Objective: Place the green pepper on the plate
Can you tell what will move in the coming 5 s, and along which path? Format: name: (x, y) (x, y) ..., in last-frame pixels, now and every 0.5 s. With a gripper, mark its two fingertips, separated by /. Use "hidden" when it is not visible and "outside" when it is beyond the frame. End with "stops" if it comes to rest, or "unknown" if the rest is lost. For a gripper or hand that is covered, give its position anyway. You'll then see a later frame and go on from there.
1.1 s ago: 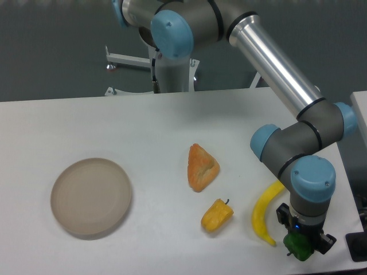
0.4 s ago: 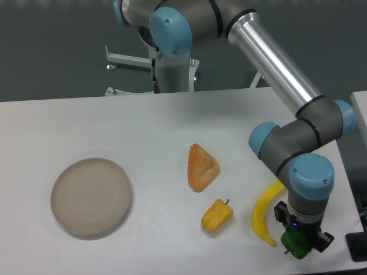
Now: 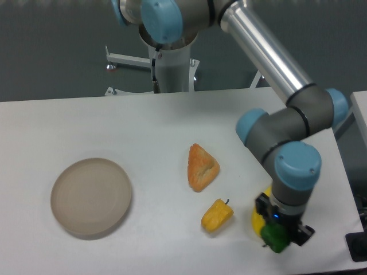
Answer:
green bell pepper: (277, 235) (200, 225) (115, 205) (106, 198) (97, 191) (92, 188) stops
gripper: (288, 241)/(274, 230) (209, 228)/(196, 218) (123, 206)/(110, 198) (102, 198)/(90, 190) (99, 192)/(87, 185) (97, 191)/(85, 183) (96, 193)/(84, 186) (95, 193)/(83, 186) (95, 193)/(83, 185) (98, 194)/(81, 184) (101, 195)/(76, 178)

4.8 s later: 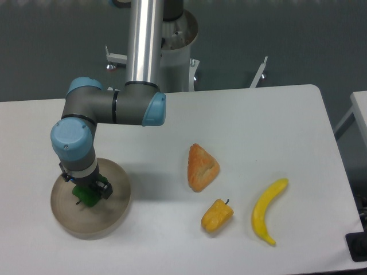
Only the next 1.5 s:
gripper: (101, 195)/(77, 180) (110, 190)/(84, 174) (183, 189)/(158, 170) (239, 193)/(214, 171)

